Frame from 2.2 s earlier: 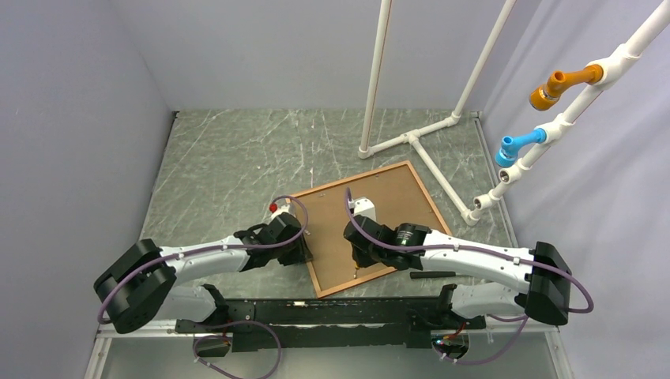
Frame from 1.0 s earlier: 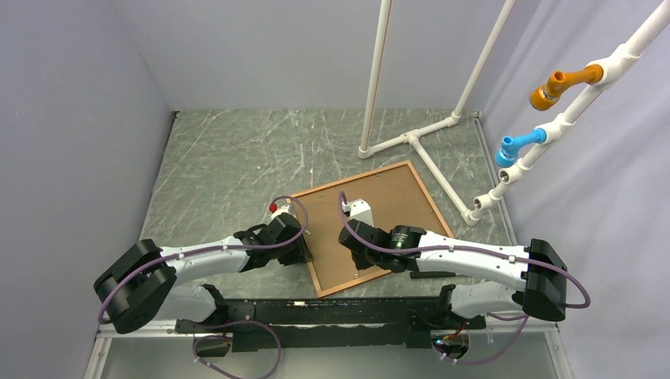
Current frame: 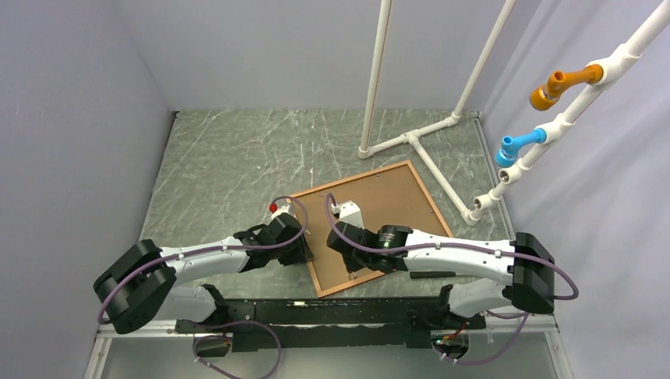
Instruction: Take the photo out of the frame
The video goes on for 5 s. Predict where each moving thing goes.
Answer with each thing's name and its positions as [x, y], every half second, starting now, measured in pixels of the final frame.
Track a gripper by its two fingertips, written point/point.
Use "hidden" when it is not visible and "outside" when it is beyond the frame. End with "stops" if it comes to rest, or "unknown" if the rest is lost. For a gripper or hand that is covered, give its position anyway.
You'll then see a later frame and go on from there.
wooden picture frame: [367, 223] [369, 222] [370, 221] [371, 221] [371, 222] [371, 224] [368, 231] [366, 234] [360, 233] [352, 230] [334, 221]
orange-handled screwdriver: hidden hidden hidden hidden hidden [379, 250] [380, 248] [381, 245] [379, 239] [378, 233] [371, 234]
robot's left gripper: [304, 259]/[312, 257] [303, 259]/[312, 257] [295, 258]/[312, 255] [276, 205]/[300, 205] [292, 189]/[309, 198] [296, 199]/[302, 202] [287, 235]/[290, 236] [282, 224]/[297, 226] [292, 231]/[298, 232] [280, 236]/[283, 237] [260, 237]/[263, 238]
robot's right gripper: [347, 259]/[351, 257] [356, 257]/[360, 255] [365, 251]/[369, 250] [366, 240]/[370, 239] [376, 241]/[380, 240] [379, 239]/[383, 238] [380, 235]/[384, 234] [381, 233]/[385, 232] [378, 227]/[382, 226] [378, 224]/[382, 224] [374, 224]/[377, 224]

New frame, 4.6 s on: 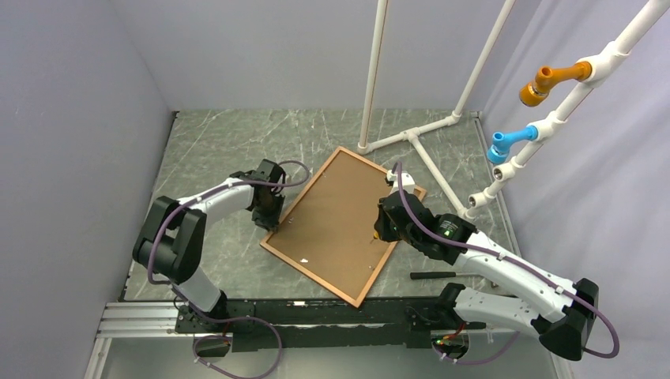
wooden picture frame: [344, 224] [330, 220] [336, 221] stops
orange-handled screwdriver: [378, 233] [368, 235] [333, 201] [312, 170] [309, 169] [307, 169] [306, 169] [306, 171] [304, 177] [308, 190] [333, 200]
robot's left gripper: [272, 230]/[275, 231] [261, 243]/[264, 243] [268, 250]/[276, 249] stops
robot's right gripper: [378, 225]/[382, 224] [367, 225]/[371, 224] [331, 193]/[334, 192] [311, 161]/[314, 161] [307, 164]/[310, 164] [304, 161]/[307, 160] [304, 164]/[307, 163] [304, 167]/[307, 166] [303, 173]/[305, 171] [309, 195]/[311, 193] [352, 198]/[356, 196]

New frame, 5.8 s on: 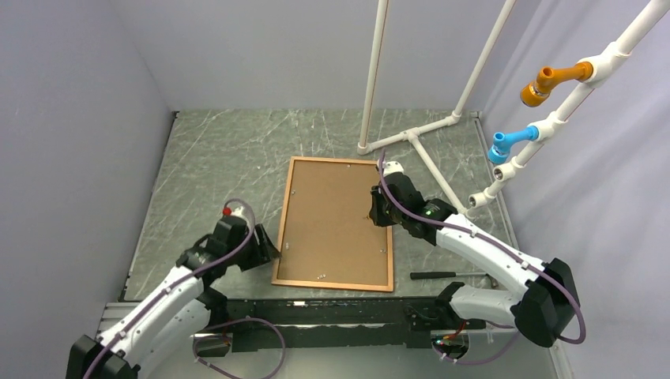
orange-handled screwdriver: [373, 217] [368, 190] [367, 169] [369, 163] [364, 162] [358, 161] [355, 161] [341, 168] [347, 180] [372, 196] [373, 202]
robot's left gripper: [264, 260]/[280, 254] [264, 215]/[285, 213] [275, 210]/[290, 210] [283, 211]/[289, 211] [283, 212]/[286, 212] [283, 212]/[286, 212] [282, 212]/[285, 212] [280, 212]/[284, 213] [283, 211]/[287, 211] [269, 224]/[273, 223] [264, 238]/[274, 231]
robot's right gripper: [372, 213]/[376, 213] [370, 180]/[373, 180] [364, 165]/[367, 166] [368, 161]/[372, 162] [362, 159]/[366, 160] [356, 160]/[359, 161] [351, 161]/[354, 160] [313, 176]/[315, 174] [350, 158]/[353, 157] [370, 194]/[374, 193] [374, 210]/[377, 209]

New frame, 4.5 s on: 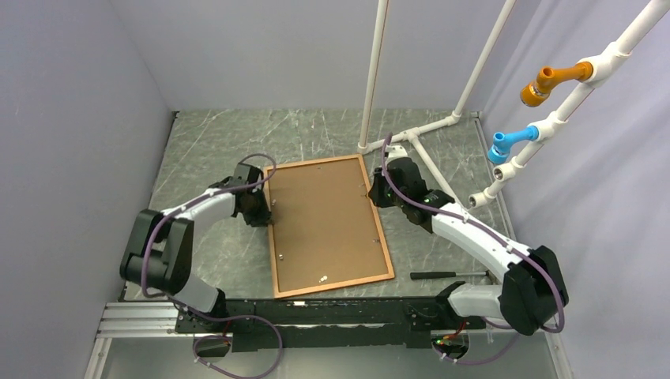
orange-handled screwdriver: [373, 196] [373, 202] [374, 208] [375, 210] [377, 209] [378, 212] [375, 215] [354, 189] [340, 173] [332, 167] [323, 165]
robot's left gripper: [269, 225]/[272, 223] [264, 238]/[274, 231] [252, 185]/[273, 183] [266, 165]/[283, 174] [274, 173]/[283, 178] [271, 184]/[276, 186] [254, 208]/[260, 207] [245, 209]/[260, 206] [252, 201]/[266, 199] [260, 202]/[264, 202] [261, 202]/[264, 202]
robot's right gripper: [370, 194]/[374, 193] [374, 210]/[377, 209] [372, 209]/[376, 209] [374, 208]/[378, 207] [376, 207]/[379, 206] [378, 209]/[382, 208] [375, 213]/[378, 212] [352, 182]/[356, 182] [338, 171]/[341, 172] [331, 163]/[334, 163] [322, 162]/[326, 162]

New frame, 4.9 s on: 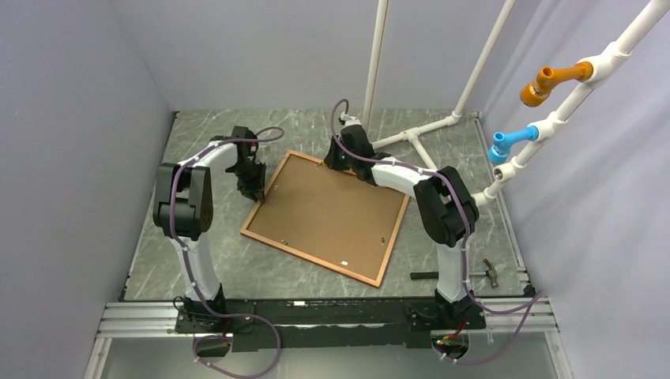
orange-handled screwdriver: [327, 163] [337, 172] [377, 183] [390, 186] [381, 182] hidden hidden hidden hidden hidden hidden
robot's right gripper: [325, 162]/[328, 162] [314, 168]/[317, 168] [373, 173]/[377, 173] [392, 187]/[395, 188] [373, 177]/[377, 177] [374, 179]/[378, 179] [374, 178]/[377, 178] [377, 182]/[381, 182] [382, 191]/[386, 191] [416, 207]/[420, 208] [439, 226]/[442, 228]

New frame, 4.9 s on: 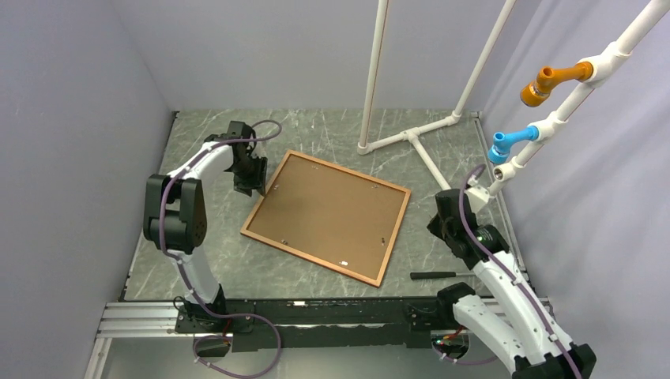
orange-handled screwdriver: hidden [445, 233] [439, 238] [433, 243] [430, 249] hidden [430, 249] stops
robot's left gripper: [253, 195]/[265, 195] [261, 192]/[271, 192] [264, 192]/[274, 192] [265, 191]/[276, 191] [268, 184]/[282, 186] [271, 215]/[291, 223] [268, 217]/[287, 232] [272, 215]/[286, 238] [262, 212]/[278, 240] [293, 227]/[294, 260] [313, 227]/[307, 253]
robot's right gripper: [435, 221]/[438, 223] [445, 234]/[447, 238] [451, 238]/[453, 245] [450, 231]/[458, 248] [371, 231]/[394, 229] [349, 271]/[359, 261] [345, 275]/[353, 266] [339, 273]/[340, 272] [340, 269]/[340, 268] [339, 261]/[340, 261] [340, 259]/[340, 258]

